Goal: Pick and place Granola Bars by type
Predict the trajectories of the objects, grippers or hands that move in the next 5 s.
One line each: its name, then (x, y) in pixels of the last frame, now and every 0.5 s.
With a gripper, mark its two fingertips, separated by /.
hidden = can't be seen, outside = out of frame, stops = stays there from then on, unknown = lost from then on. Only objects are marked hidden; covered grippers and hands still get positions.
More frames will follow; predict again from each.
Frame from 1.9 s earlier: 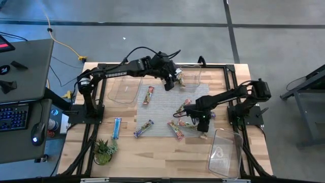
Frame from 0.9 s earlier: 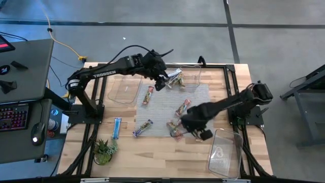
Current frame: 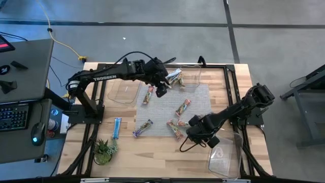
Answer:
red granola bar: (175, 130) (175, 130) (175, 130) (175, 130) (175, 130) (175, 130) (175, 130) hidden hidden (131, 85) (130, 85)
robot's left gripper: (166, 81)/(168, 87) (169, 112)/(169, 119) (173, 127)/(173, 127) (173, 126)/(173, 127) (176, 128)/(175, 130) (177, 126)/(173, 133) (176, 128)/(172, 133) (166, 117)/(165, 119) (149, 87)/(149, 90) (129, 81)/(131, 82) (130, 84)/(131, 85)
robot's right gripper: (202, 136)/(199, 132) (198, 130)/(197, 126) (197, 123)/(197, 122) (202, 122)/(202, 122) (200, 123)/(200, 123) (199, 124)/(199, 123) (197, 124)/(197, 124) (197, 124)/(197, 124) (196, 125)/(196, 125) (195, 126)/(195, 126) (193, 127)/(193, 127)

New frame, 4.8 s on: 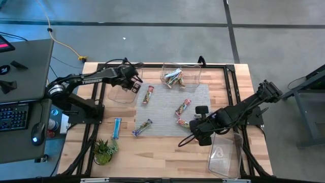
red granola bar: (148, 95) (148, 95) (148, 95) (148, 95) (148, 95) (148, 95) (148, 95) hidden hidden (133, 76) (127, 86)
robot's left gripper: (130, 84)/(132, 85) (129, 83)/(131, 84) (130, 84)/(132, 85) (128, 83)/(133, 85) (142, 76)/(147, 78) (149, 91)/(154, 95) (147, 91)/(153, 94) (148, 93)/(152, 95) (149, 89)/(150, 90) (132, 67)/(133, 68) (125, 84)/(126, 84)
robot's right gripper: (195, 126)/(195, 126) (191, 128)/(191, 128) (191, 128)/(191, 128) (191, 130)/(191, 130) (191, 129)/(191, 129) (190, 126)/(190, 126) (190, 127)/(190, 126) (190, 127)/(190, 126) (190, 127)/(190, 126) (190, 126)/(190, 126) (188, 124)/(188, 124)

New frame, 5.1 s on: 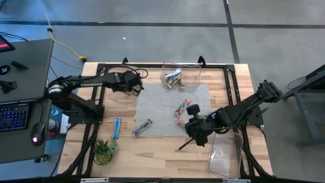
red granola bar: (125, 88) (123, 91) (124, 94) stops
red granola bar: (183, 107) (183, 107) (183, 107) hidden hidden hidden hidden hidden (186, 114) hidden (142, 100)
robot's left gripper: (128, 84)/(130, 84) (127, 88)/(129, 89) (129, 86)/(134, 89) (142, 78)/(147, 81) (142, 82)/(146, 85) (142, 82)/(146, 85) (142, 82)/(146, 85) (143, 82)/(147, 84) (144, 81)/(148, 84) (139, 80)/(143, 83) (125, 67)/(130, 70)
robot's right gripper: (186, 125)/(186, 125) (187, 131)/(187, 130) (185, 129)/(185, 128) (178, 119)/(178, 113) (179, 114)/(178, 109) (179, 112)/(177, 107) (180, 114)/(178, 109) (181, 114)/(179, 110) (181, 114)/(180, 112) (162, 112)/(161, 109) (139, 99)/(139, 96)

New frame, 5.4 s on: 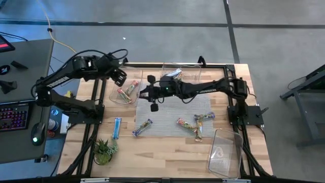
red granola bar: (140, 95) (129, 91) (129, 93) (129, 96) stops
red granola bar: (187, 125) (187, 125) (187, 125) (187, 125) (187, 125) hidden (187, 125) (187, 124) hidden (130, 77) (128, 80)
robot's right gripper: (138, 97)/(138, 94) (126, 88)/(126, 85) (126, 91)/(126, 86) (133, 96)/(132, 89) (180, 113)/(179, 106) (188, 131)/(189, 125) (186, 129)/(187, 123) (187, 125)/(188, 121) (176, 122)/(176, 121) (137, 84)/(137, 83) (125, 84)/(125, 83)

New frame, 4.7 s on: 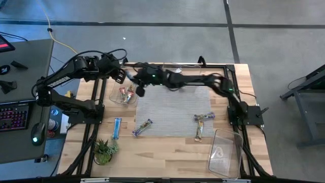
red granola bar: (130, 77) (127, 83) (126, 87) stops
robot's left gripper: (114, 68)/(119, 71) (112, 68)/(118, 71) (113, 70)/(118, 72) (114, 74)/(119, 77) (122, 92)/(126, 95) (139, 112)/(143, 117) (135, 107)/(139, 112) (137, 120)/(141, 124) (141, 122)/(146, 126) (138, 128)/(141, 132) (136, 128)/(139, 132)
robot's right gripper: (131, 79)/(131, 78) (126, 83)/(127, 81) (125, 86)/(126, 82) (134, 82)/(134, 78) (170, 75)/(171, 71) (176, 78)/(177, 76) (180, 75)/(181, 73) (176, 93)/(176, 91) (177, 102)/(177, 101) stops

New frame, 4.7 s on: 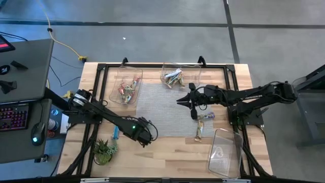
purple granola bar: (143, 128) (152, 126) (161, 124) (171, 122) (179, 119) (179, 119) (179, 119) (180, 119) (189, 122) (216, 140) (226, 147)
robot's left gripper: (137, 128)/(140, 132) (138, 129)/(140, 132) (149, 130)/(150, 132) (165, 121)/(166, 123) (174, 123)/(174, 125) (174, 121)/(174, 123) (174, 121)/(174, 123) (174, 118)/(175, 122) (173, 117)/(174, 122) (170, 117)/(172, 122) (170, 117)/(171, 122)
robot's right gripper: (177, 103)/(177, 101) (176, 102)/(176, 100) (177, 106)/(176, 102) (180, 123)/(177, 117) (180, 121)/(178, 115) (180, 120)/(179, 117) (180, 120)/(180, 120) (182, 121)/(181, 120) (190, 120)/(190, 120) (221, 142)/(221, 141) (231, 150)/(231, 150)

